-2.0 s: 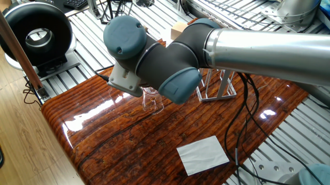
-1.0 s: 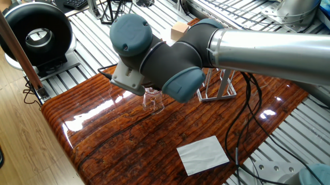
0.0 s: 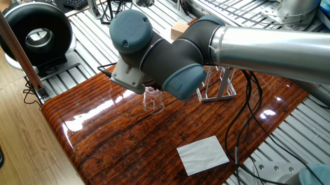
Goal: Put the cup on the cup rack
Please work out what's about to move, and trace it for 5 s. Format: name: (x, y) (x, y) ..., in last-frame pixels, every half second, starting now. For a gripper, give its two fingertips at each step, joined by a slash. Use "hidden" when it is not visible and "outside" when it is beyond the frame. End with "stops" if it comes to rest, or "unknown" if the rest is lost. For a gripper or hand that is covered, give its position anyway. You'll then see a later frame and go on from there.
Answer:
gripper: (157, 89)/(146, 84) (156, 88)/(146, 83) (156, 88)/(146, 84) (155, 87)/(147, 84) (150, 83)/(150, 83) (144, 78)/(144, 78) (133, 63)/(132, 63) (122, 46)/(122, 46) (114, 33)/(114, 33) (114, 33)/(114, 33) (115, 31)/(115, 30)

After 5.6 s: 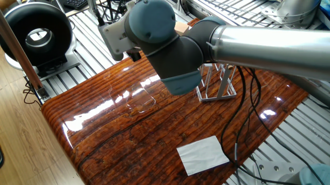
clear cup with handle: hidden (143, 53) (143, 57) (144, 63) (145, 68) (144, 68) (141, 64) (140, 62) (145, 66) (152, 70) (158, 76)
gripper: (122, 41)/(122, 41) (126, 48)/(126, 48) (129, 56)/(129, 56) (132, 64)/(132, 63) (133, 70)/(133, 70) (130, 70)/(130, 69) (127, 63)/(126, 63) (126, 61)/(126, 60) (130, 64)/(130, 64) (140, 71)/(140, 71) (144, 73)/(144, 73)

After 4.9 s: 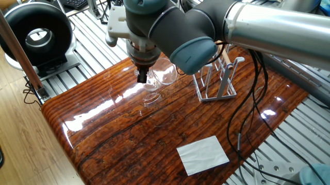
clear cup with handle: (158, 74) (157, 82) (157, 91) (158, 96) (165, 94) (172, 95) (178, 97) (182, 100) (190, 101) (184, 104) (184, 102)
gripper: (144, 73)/(144, 73) (144, 80)/(144, 79) (142, 91)/(142, 90) (143, 91)/(143, 91) (150, 90)/(150, 90) (159, 94)/(159, 94) (164, 96)/(164, 96) (165, 101)/(165, 101) (171, 104)/(171, 104) (169, 107)/(169, 107) (167, 104)/(167, 104)

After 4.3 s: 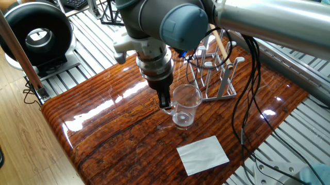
clear cup with handle: (185, 105) (184, 103) (182, 103) (182, 100) (179, 98) (175, 97) (169, 97) (167, 96) (167, 94) stops
gripper: (170, 106)/(170, 105) (168, 106)/(168, 105) (165, 104)/(165, 104) (165, 103)/(165, 102) (163, 101)/(163, 100) (158, 99)/(158, 99) (152, 99)/(152, 98) (150, 99)/(150, 98) (151, 99)/(150, 94) (151, 100)/(149, 92) (150, 102)/(148, 92)

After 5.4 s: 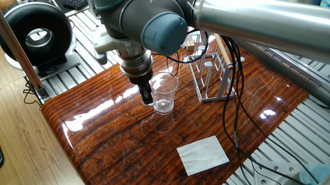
gripper: (150, 103)/(147, 92) (149, 101)/(146, 90) (148, 90)/(148, 88) (155, 70)/(155, 69) (158, 62)/(158, 62) (164, 56)/(164, 56) (167, 53)/(167, 53) (167, 54)/(167, 53) (165, 61)/(165, 60) (156, 74)/(156, 74) (144, 85)/(144, 84)

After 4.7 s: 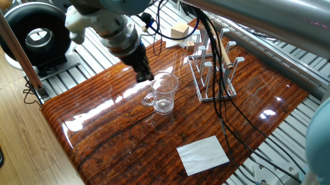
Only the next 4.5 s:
gripper: (152, 79)/(152, 78) (140, 87)/(140, 87) (135, 91)/(135, 91) (136, 92)/(136, 92) (138, 93)/(138, 93) (135, 93)/(136, 93) (136, 89)/(136, 89) (137, 87)/(137, 86) (138, 86)/(138, 85) (138, 83)/(138, 83)

